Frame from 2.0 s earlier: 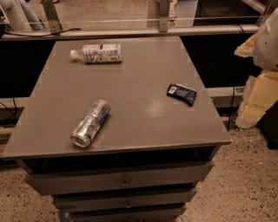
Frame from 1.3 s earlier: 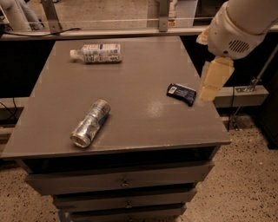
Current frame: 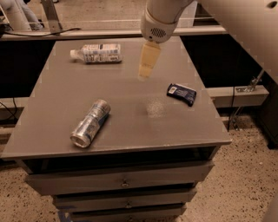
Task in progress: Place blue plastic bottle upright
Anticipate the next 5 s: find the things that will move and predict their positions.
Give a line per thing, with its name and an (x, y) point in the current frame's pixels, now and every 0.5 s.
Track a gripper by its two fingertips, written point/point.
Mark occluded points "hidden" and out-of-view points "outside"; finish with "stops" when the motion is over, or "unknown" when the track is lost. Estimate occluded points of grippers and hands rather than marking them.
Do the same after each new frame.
robot gripper with yellow fingers: (142, 78)/(146, 38) (127, 70)/(133, 37) (111, 63)/(119, 36) (98, 58)/(107, 35) (87, 57)/(98, 35) (81, 59)/(91, 37) (83, 64)/(91, 41) (85, 68)/(91, 44) (86, 71)/(91, 46) (88, 67)/(91, 48) (89, 62)/(92, 45)

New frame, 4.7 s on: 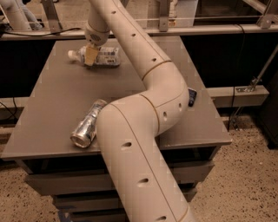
clear plastic bottle with white cap: (96, 56) (96, 50) (97, 40) (100, 32) (106, 28) (112, 37) (114, 40) (115, 40) (121, 43) (125, 46) (129, 49)
robot gripper with yellow fingers: (88, 66)/(91, 49) (88, 59)/(91, 42) (88, 48)/(93, 33) (89, 38)/(96, 25) (93, 32)/(99, 20) (100, 39)/(105, 28) (101, 42)/(107, 30) (103, 42)/(109, 30) (110, 44)/(117, 32) (115, 49)/(121, 36) (120, 51)/(126, 38)

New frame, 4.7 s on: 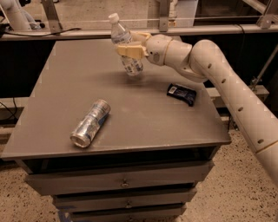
clear plastic bottle with white cap: (126, 47) (131, 49) (134, 51) (135, 51) (134, 51) (139, 51) (145, 56) (149, 60) (152, 59) (153, 52) (155, 46)
robot gripper with yellow fingers: (116, 49)/(122, 36) (121, 52)/(128, 39) (124, 54)/(131, 41) (125, 55)/(132, 42) (125, 55)/(132, 42) (129, 56)/(137, 44) (133, 67)/(155, 49) (136, 74)/(164, 51) (140, 67)/(154, 53) (143, 61)/(156, 47) (146, 55)/(157, 42)

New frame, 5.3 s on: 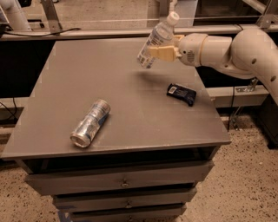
clear plastic bottle with white cap: (157, 42) (156, 44) (155, 46) (153, 49) (151, 51) (150, 52) stops
robot gripper with yellow fingers: (148, 51)/(158, 38) (148, 53)/(156, 40) (147, 56)/(154, 42) (146, 58)/(152, 44) (146, 61)/(150, 46) (145, 62)/(149, 47) (144, 63)/(149, 48) (145, 65)/(150, 47) (144, 70)/(152, 46) (148, 75)/(161, 45) (149, 80)/(172, 46)

